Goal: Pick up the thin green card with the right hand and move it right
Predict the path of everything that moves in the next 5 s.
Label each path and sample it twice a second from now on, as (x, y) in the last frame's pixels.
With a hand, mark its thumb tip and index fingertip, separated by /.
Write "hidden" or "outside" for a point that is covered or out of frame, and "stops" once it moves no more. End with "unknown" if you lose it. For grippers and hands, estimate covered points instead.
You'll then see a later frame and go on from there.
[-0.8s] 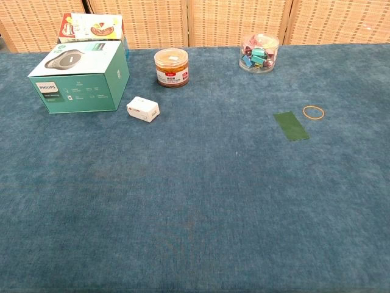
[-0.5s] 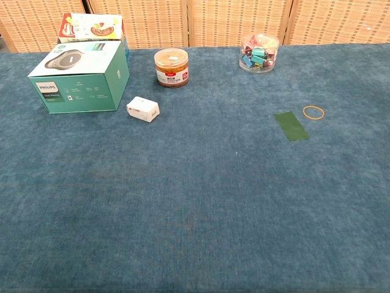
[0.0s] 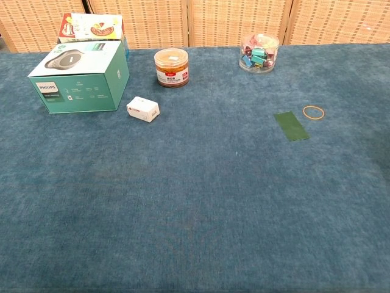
right robot hand: outside (352, 134)/(306, 68) (311, 139)/(269, 84) (301, 140)/(261, 87) (300, 141)/(261, 89) (299, 139)/(262, 87) (297, 131)/(263, 78) (295, 129)/(265, 82) (291, 140)/(272, 110) (288, 137)/(274, 113) (288, 136)/(277, 117)

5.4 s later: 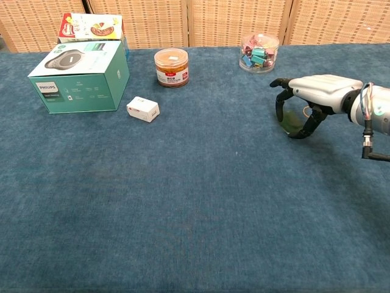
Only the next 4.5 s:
thin green card: (291, 124) (291, 124) (291, 124) (291, 124) (291, 124) (291, 121) (291, 108) (289, 77) (337, 80) hidden
right robot hand: (289, 136)/(280, 120) (291, 137)/(283, 124) (291, 134)/(287, 127) (292, 135)/(290, 129) (292, 134)/(291, 129) (293, 124)/(292, 119) (292, 100)/(291, 95) (296, 60)/(296, 55) (341, 61)/(346, 55) outside

